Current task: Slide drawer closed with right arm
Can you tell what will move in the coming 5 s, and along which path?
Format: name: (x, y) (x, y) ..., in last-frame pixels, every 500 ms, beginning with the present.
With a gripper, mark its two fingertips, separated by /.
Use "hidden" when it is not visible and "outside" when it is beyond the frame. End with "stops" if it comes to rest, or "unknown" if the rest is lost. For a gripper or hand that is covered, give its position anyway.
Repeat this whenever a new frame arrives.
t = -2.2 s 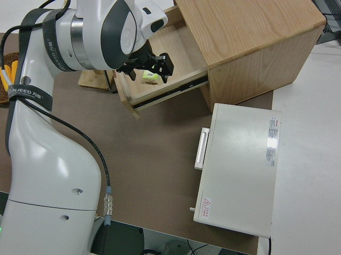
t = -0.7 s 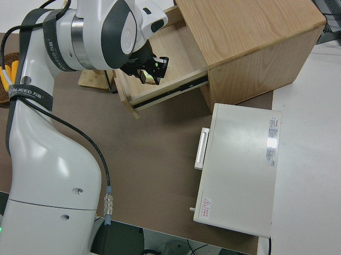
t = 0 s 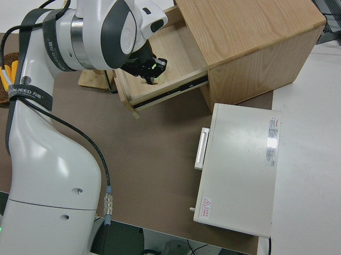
wooden drawer with black handle: (158, 60) (158, 60) (158, 60) (158, 60) (158, 60) (158, 60) (158, 60) (158, 60) (158, 60) (161, 59) (165, 57)
small green carton: (152, 72) (152, 72) (152, 72) (152, 72) (152, 72) (152, 72) (152, 72) (152, 72) (152, 72) (155, 71) (160, 69)
black robot gripper: (149, 83)/(152, 84) (137, 85)/(139, 86) (124, 87)/(127, 88) (94, 88)/(97, 87) (68, 89)/(71, 86) (72, 89)/(75, 86) (76, 90)/(79, 87) (82, 90)/(85, 88) (90, 89)/(93, 87) (98, 87)/(102, 85) (107, 83)/(110, 80)

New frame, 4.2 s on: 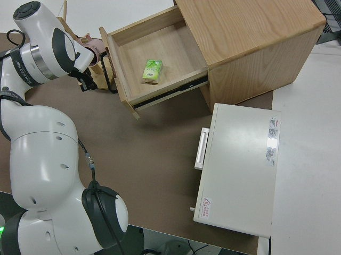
wooden drawer with black handle: (158, 60) (162, 58) (167, 56) (178, 51) (193, 45) (205, 41) (218, 36) (227, 32) (231, 30) stops
small green carton: (152, 72) (157, 70) (162, 68) (173, 63) (185, 58) hidden hidden hidden hidden hidden hidden
black robot gripper: (93, 89)/(96, 87) (102, 85)/(105, 83) (111, 81)/(114, 79) (124, 78)/(128, 76) (141, 76)/(144, 74) (157, 75)/(160, 73) (173, 75)/(176, 73) (185, 75)/(188, 72) (190, 75)/(193, 73) (189, 75)/(192, 73) (177, 72)/(181, 70)

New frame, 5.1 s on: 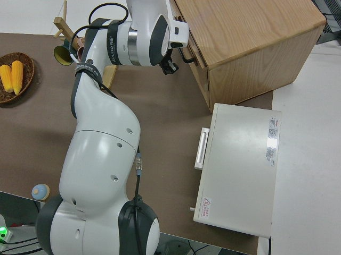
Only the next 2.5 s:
black robot gripper: (174, 72)/(177, 69) (155, 76)/(157, 75) (135, 81)/(137, 82) (130, 80)/(142, 82) (126, 79)/(147, 82) (121, 78)/(152, 82)

